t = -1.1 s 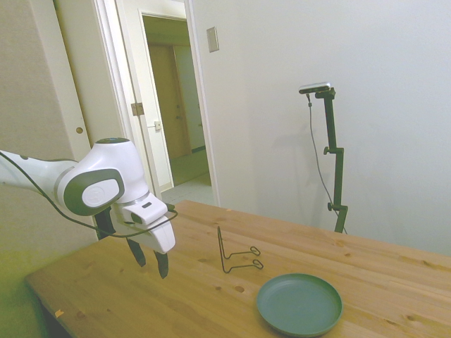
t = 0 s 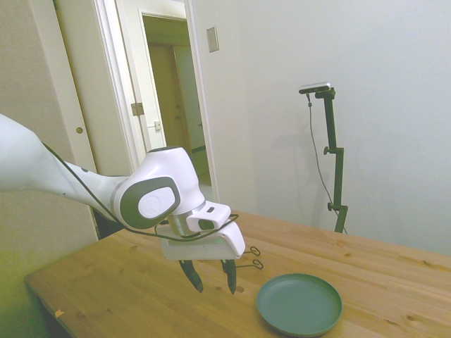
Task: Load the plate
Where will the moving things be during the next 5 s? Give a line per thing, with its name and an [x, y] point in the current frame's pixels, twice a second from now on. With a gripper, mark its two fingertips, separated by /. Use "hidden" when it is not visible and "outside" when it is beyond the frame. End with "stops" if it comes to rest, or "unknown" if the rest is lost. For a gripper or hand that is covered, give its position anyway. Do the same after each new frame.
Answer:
teal plate: [300, 305] [300, 305] [300, 305] [300, 305] [301, 305] [308, 303] [316, 302] [316, 293] [285, 241] [265, 227] [248, 224]
gripper: [231, 289]/[202, 287] [271, 296]/[238, 300] [281, 295]/[249, 305] [290, 300]/[260, 318] [291, 299]/[264, 319] [287, 306]/[272, 316] [282, 310]/[280, 312] [278, 289]/[278, 289] [247, 231]/[247, 231] [218, 211]/[218, 211] [218, 209]/[218, 209]

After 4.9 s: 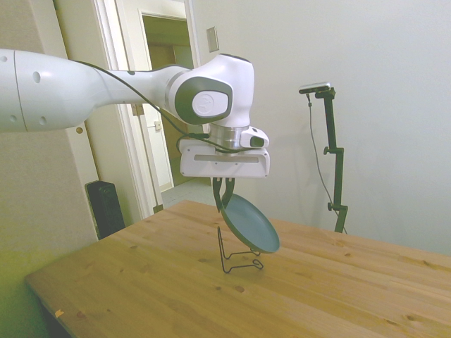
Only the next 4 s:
teal plate: [250, 223] [241, 226] [236, 229] [234, 234] [232, 239] [233, 241] [234, 241] stops
gripper: [221, 209]/[221, 209] [213, 206]/[213, 206] [218, 206]/[218, 206] [215, 210]/[215, 210] [216, 216]/[216, 216] [218, 218]/[218, 218] [218, 219]/[218, 219] [218, 218]/[218, 218] [229, 208]/[218, 206]

